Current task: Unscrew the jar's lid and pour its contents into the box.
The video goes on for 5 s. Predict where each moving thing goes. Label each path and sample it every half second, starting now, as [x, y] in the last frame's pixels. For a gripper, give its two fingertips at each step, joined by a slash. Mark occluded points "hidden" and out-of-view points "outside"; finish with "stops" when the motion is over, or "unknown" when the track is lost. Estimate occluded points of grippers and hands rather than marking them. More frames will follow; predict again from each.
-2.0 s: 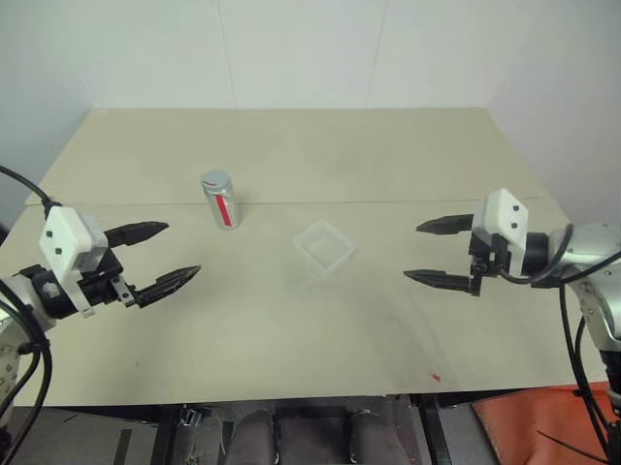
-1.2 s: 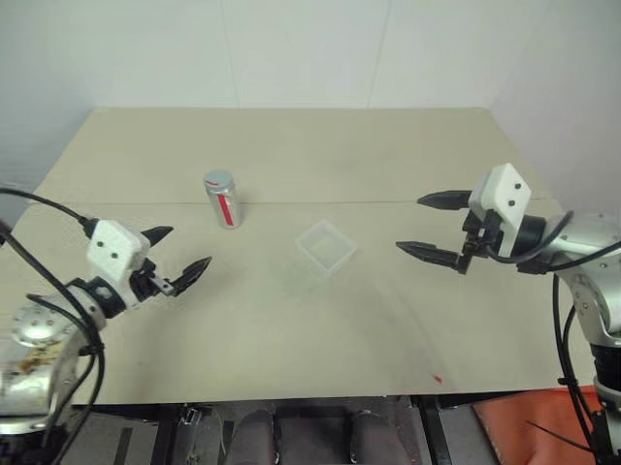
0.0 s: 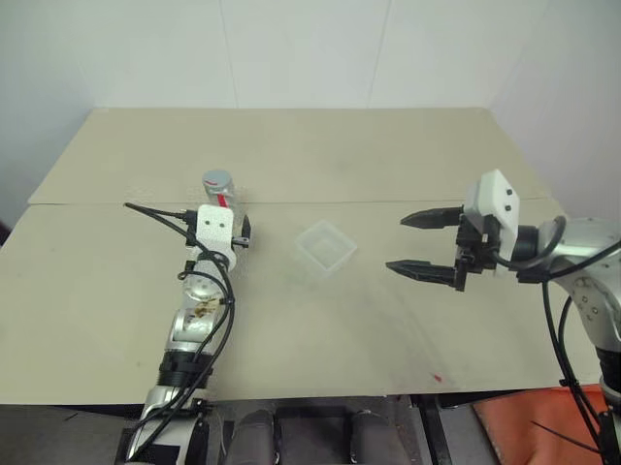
silver jar with red stripe: [222, 202] [222, 202] [222, 202] [222, 202] [227, 196] [240, 195] [275, 226] [283, 224] [286, 227] [294, 243] [296, 264]
grey lid with red mark: [216, 180] [216, 180] [216, 180] [217, 180] [223, 174] [235, 172] [270, 196] [279, 195] [282, 197] [292, 212] [294, 232]
left gripper: [198, 212]/[245, 214] [199, 208]/[247, 209] [202, 204]/[248, 205] [205, 200]/[251, 200] [214, 193]/[246, 197] [231, 189]/[258, 205] [277, 217]/[291, 244] [285, 215]/[299, 244] [288, 217]/[301, 248] [297, 231]/[306, 268] [301, 250]/[306, 292]
right gripper: [400, 222]/[385, 264] [401, 227]/[386, 270] [403, 223]/[386, 268] [404, 226]/[386, 272] [393, 221]/[373, 268] [357, 199]/[334, 246] [304, 162]/[273, 203] [279, 170]/[250, 207] [280, 180]/[259, 212] [278, 195]/[275, 234] [270, 217]/[284, 260]

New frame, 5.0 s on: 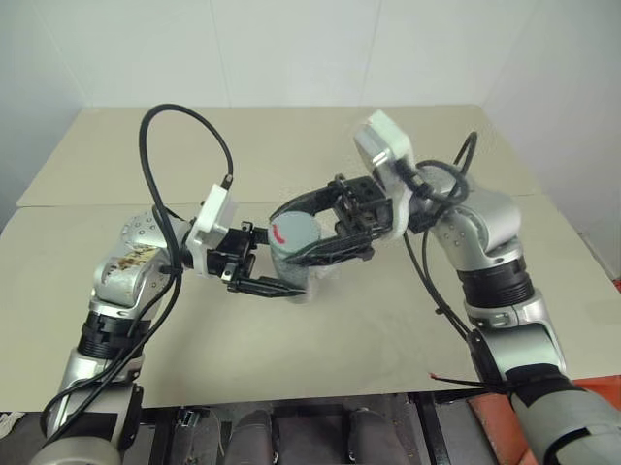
silver jar with red stripe: [296, 264] [279, 243] [280, 199] [294, 201] [296, 205] [300, 229] [304, 264] [298, 244] [293, 223] [297, 209] [301, 208]
grey lid with red mark: [294, 232] [276, 212] [278, 173] [293, 173] [296, 178] [298, 200] [302, 234] [296, 215] [290, 195] [297, 184] [301, 182]
left gripper: [301, 250]/[306, 292] [283, 232]/[293, 270] [276, 193]/[298, 214] [285, 194]/[312, 213] [287, 198]/[315, 218] [296, 220]/[316, 246] [306, 252]/[317, 290] [298, 234]/[313, 265] [289, 216]/[309, 241] [289, 202]/[316, 221] [290, 200]/[318, 218]
right gripper: [270, 217]/[284, 260] [297, 215]/[294, 263] [319, 168]/[286, 198] [312, 156]/[275, 178] [302, 165]/[273, 181] [297, 184]/[277, 210] [287, 214]/[287, 256] [301, 202]/[292, 242] [316, 191]/[298, 229] [323, 170]/[291, 198] [311, 166]/[275, 186]

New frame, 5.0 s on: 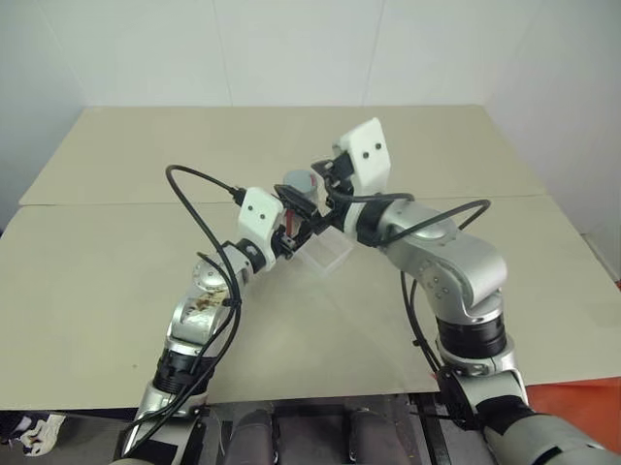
silver jar with red stripe: [301, 208] [304, 207] [304, 209] [305, 211] [306, 221] [307, 252] [302, 251] [294, 234] [286, 213] [292, 205] [291, 207]
grey lid with red mark: [301, 182] [304, 180] [304, 182] [305, 183] [307, 193] [307, 222] [301, 221] [292, 207] [285, 189] [292, 179] [291, 181]
left gripper: [290, 200]/[318, 218] [292, 199]/[321, 217] [294, 200]/[322, 220] [295, 202]/[323, 222] [298, 211]/[323, 235] [306, 240]/[319, 274] [303, 239]/[311, 280] [290, 224]/[306, 257] [276, 205]/[303, 224] [280, 198]/[308, 215] [279, 200]/[307, 216]
right gripper: [311, 166]/[275, 186] [312, 169]/[276, 188] [311, 169]/[277, 188] [309, 170]/[279, 189] [303, 178]/[280, 201] [292, 205]/[283, 240] [296, 216]/[283, 268] [313, 196]/[292, 238] [333, 167]/[301, 193] [315, 159]/[276, 182] [311, 158]/[271, 182]

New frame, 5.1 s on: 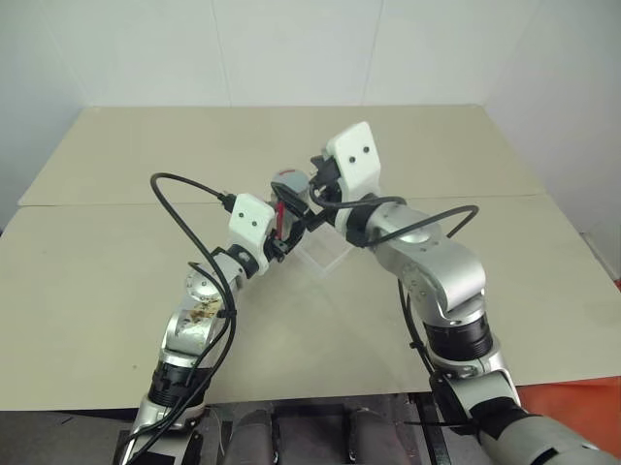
silver jar with red stripe: [290, 208] [285, 208] [280, 208] [276, 211] [277, 212] [278, 211] [279, 219] [286, 227] [292, 229] stops
grey lid with red mark: [290, 182] [284, 182] [278, 182] [274, 185] [275, 182] [275, 182] [275, 193] [283, 201] [290, 203] stops
left gripper: [278, 201]/[307, 217] [274, 200]/[302, 217] [269, 200]/[297, 217] [266, 204]/[295, 221] [268, 204]/[297, 222] [270, 202]/[298, 221] [272, 209]/[298, 232] [281, 217]/[305, 244] [288, 221]/[310, 248] stops
right gripper: [310, 159]/[271, 182] [313, 161]/[274, 186] [317, 163]/[278, 189] [320, 163]/[282, 189] [326, 164]/[290, 189] [332, 165]/[297, 192] [333, 164]/[302, 196] [315, 170]/[290, 206] [296, 177]/[274, 215] [290, 180]/[272, 214] [284, 183]/[269, 214]

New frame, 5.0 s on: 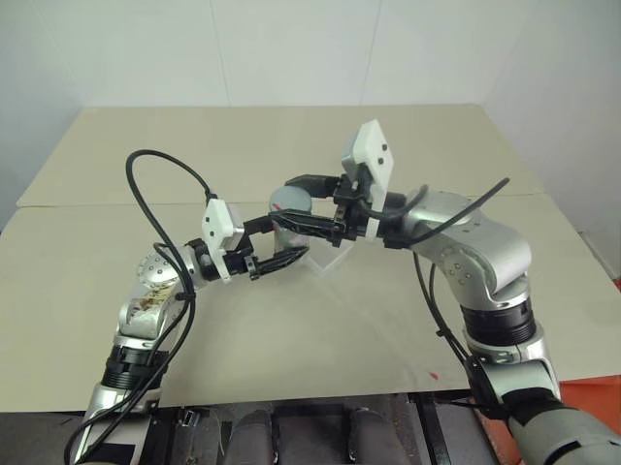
silver jar with red stripe: [292, 229] [285, 225] [276, 219] [269, 214] [276, 189] [307, 170] [330, 185] [318, 164] [277, 187] [264, 200] [262, 218]
grey lid with red mark: [290, 201] [323, 216] [364, 233] [396, 246] [398, 246] stops
left gripper: [287, 220]/[310, 248] [281, 217]/[302, 245] [272, 211]/[294, 238] [265, 206]/[287, 232] [272, 187]/[286, 191] [309, 174]/[314, 154] [337, 187]/[346, 178] [322, 169]/[332, 152] [268, 177]/[292, 201] [252, 195]/[282, 214] [246, 218]/[282, 233]
right gripper: [284, 183]/[269, 214] [321, 198]/[303, 223] [365, 214]/[345, 233] [404, 225]/[379, 240] [411, 217]/[384, 239] [404, 209]/[385, 241] [401, 206]/[382, 238] [401, 204]/[382, 235] [396, 208]/[377, 243] [392, 214]/[375, 250] [388, 220]/[372, 259]

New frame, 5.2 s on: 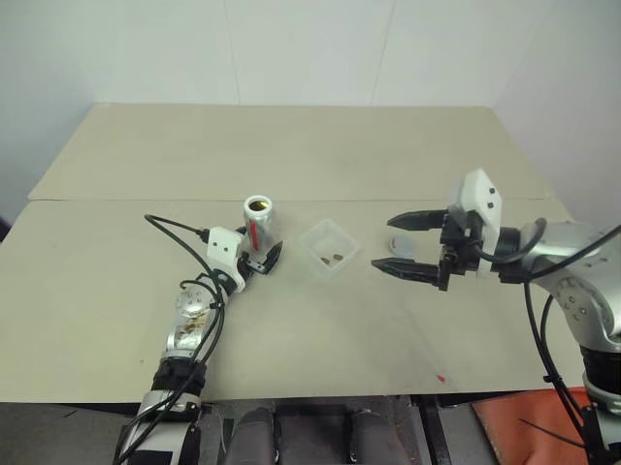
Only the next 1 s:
left gripper: [244, 227]/[282, 241] [207, 236]/[236, 265] [183, 231]/[209, 271]
right gripper: [386, 223]/[371, 263] [392, 232]/[377, 271] [402, 239]/[386, 275]

